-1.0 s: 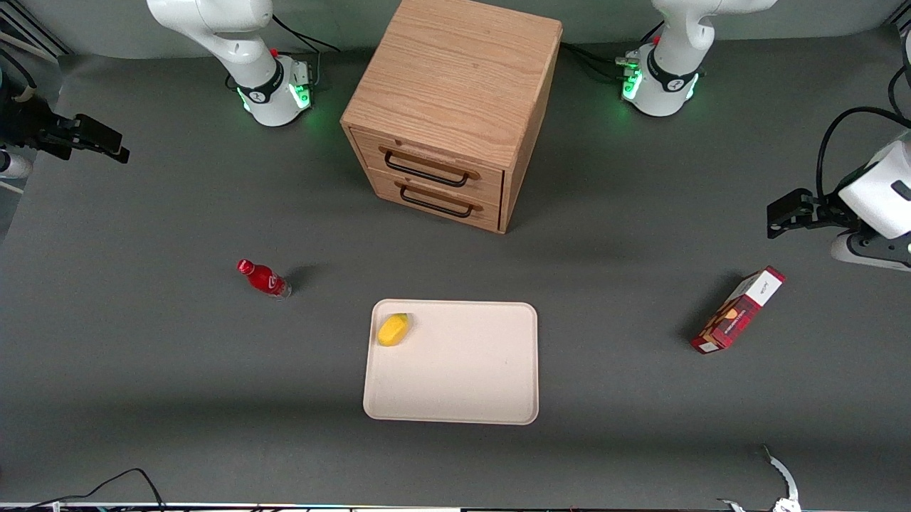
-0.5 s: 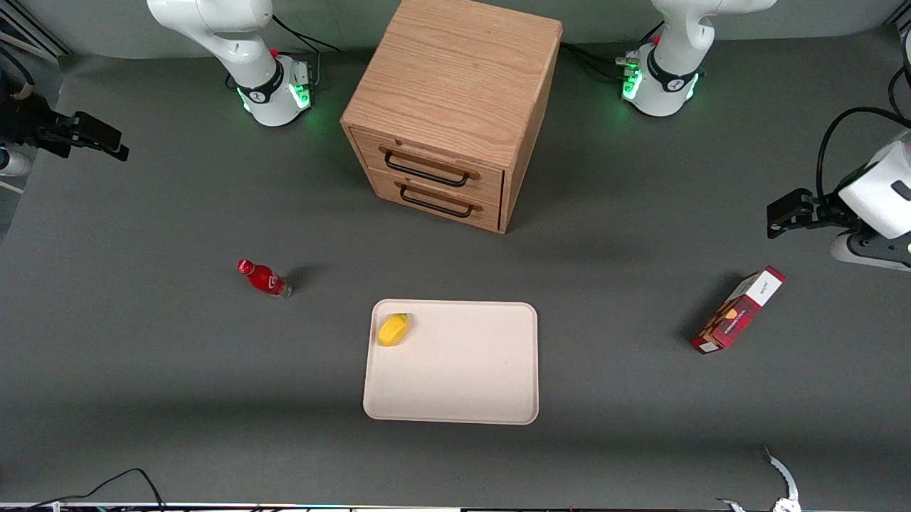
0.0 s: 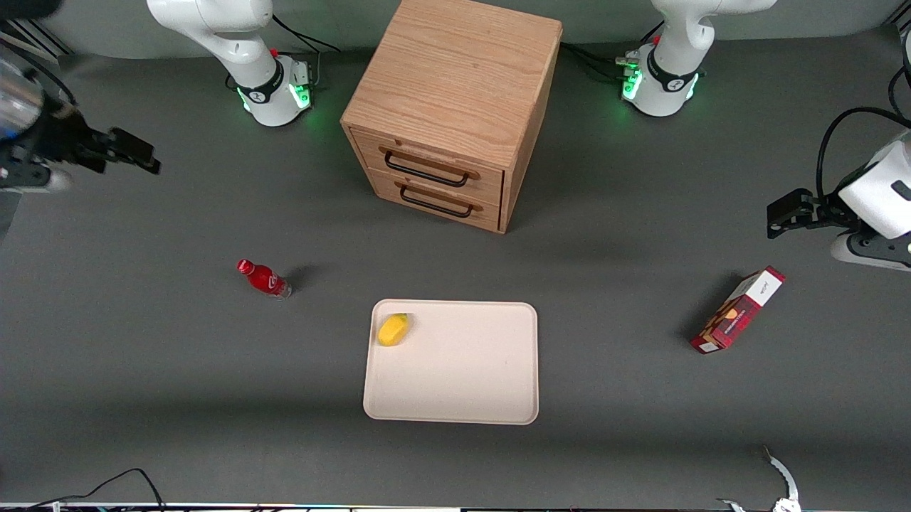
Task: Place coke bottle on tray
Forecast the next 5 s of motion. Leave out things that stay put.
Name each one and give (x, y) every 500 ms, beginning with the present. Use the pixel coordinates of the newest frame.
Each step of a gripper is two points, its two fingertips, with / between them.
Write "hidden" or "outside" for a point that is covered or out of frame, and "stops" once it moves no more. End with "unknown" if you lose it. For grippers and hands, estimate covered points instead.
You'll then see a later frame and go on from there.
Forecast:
red coke bottle: (265, 279) (265, 279) (265, 279) (263, 279) (252, 280) (272, 300) (311, 332) (356, 364) (375, 372) stops
left gripper: (157, 172)/(159, 164) (232, 242)/(234, 233) (246, 257)/(248, 248) (255, 270)/(258, 260) (243, 269)/(246, 259) (261, 291)/(265, 281) (297, 327)/(303, 317) (344, 362)/(350, 352) (372, 374)/(379, 364) (377, 377)/(384, 367) (301, 317)/(307, 307)

